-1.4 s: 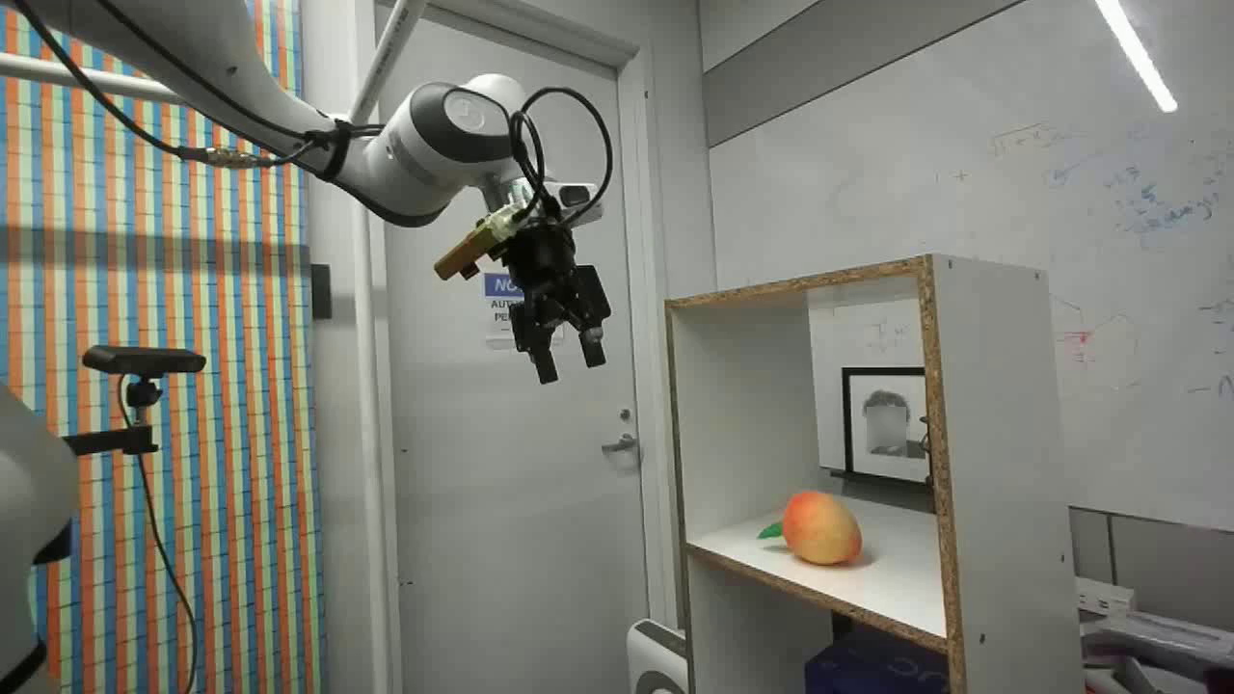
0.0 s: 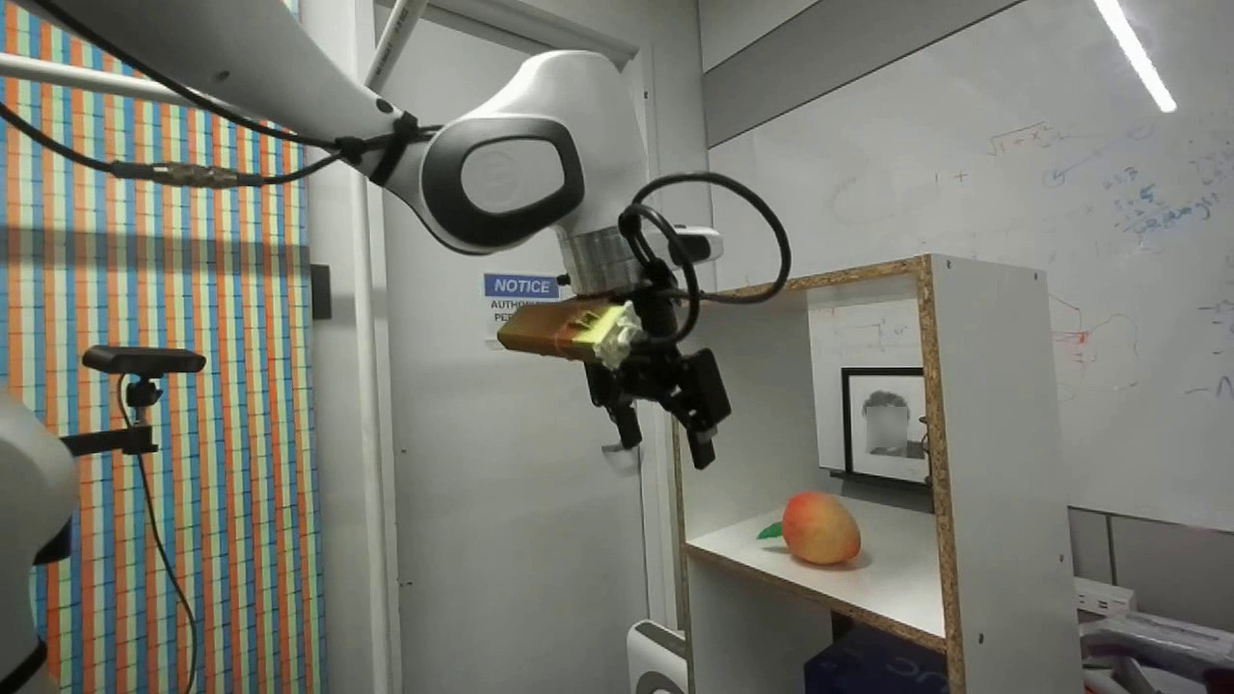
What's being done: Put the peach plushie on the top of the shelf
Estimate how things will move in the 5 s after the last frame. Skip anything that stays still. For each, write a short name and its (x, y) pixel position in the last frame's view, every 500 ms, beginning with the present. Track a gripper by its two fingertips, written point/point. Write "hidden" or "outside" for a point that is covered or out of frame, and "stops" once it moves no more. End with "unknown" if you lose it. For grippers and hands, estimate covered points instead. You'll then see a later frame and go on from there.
peach plushie: (819, 528) (819, 528) (819, 528) (820, 528) (826, 531) (821, 521) (785, 459) (734, 338) (720, 238) (791, 246) (792, 257)
gripper: (704, 463)/(636, 447) (750, 513)/(682, 490) (809, 519)/(743, 495) (853, 524)/(787, 501) (866, 536)/(801, 512) (870, 544)/(815, 523) (803, 486)/(750, 468) (689, 361)/(646, 356) (756, 230)/(718, 236) (836, 247)/(801, 250) (842, 206)/(800, 215)

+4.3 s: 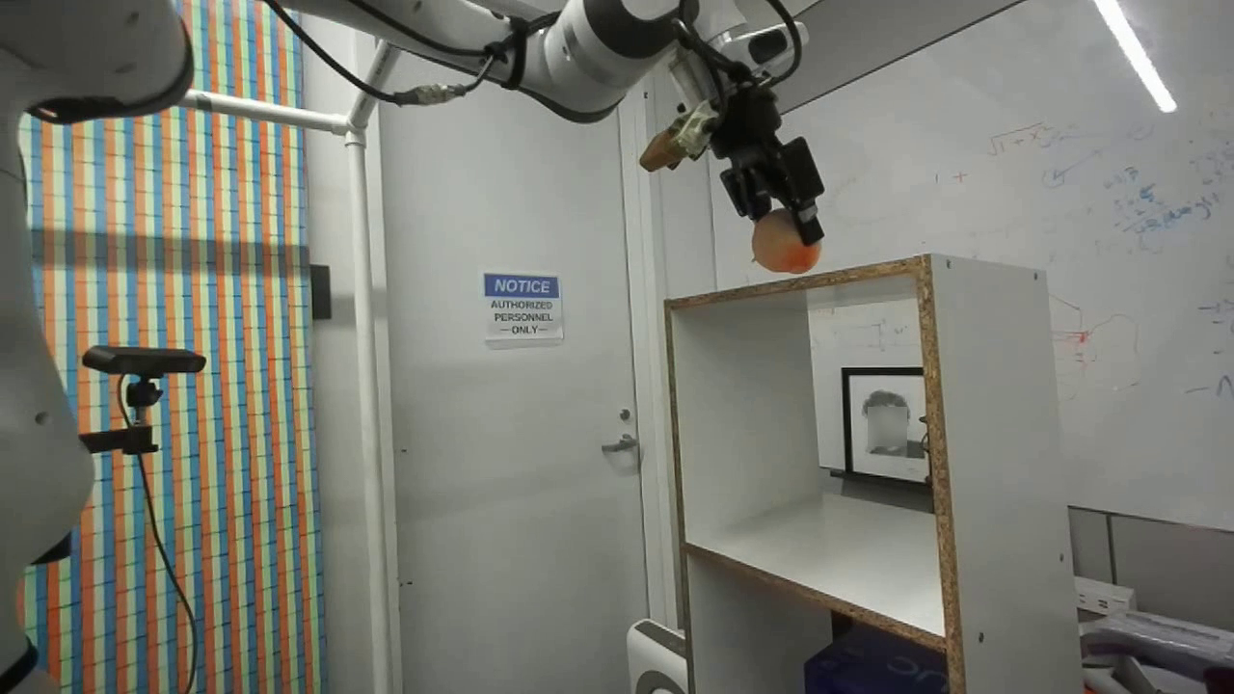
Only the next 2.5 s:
peach plushie: (785, 241) (805, 255) (757, 258) (710, 267) stops
gripper: (818, 241)/(782, 245) (846, 222)/(805, 228) (824, 195)/(783, 207) (774, 198)/(730, 212) (752, 211)/(705, 224) (736, 232)/(688, 242)

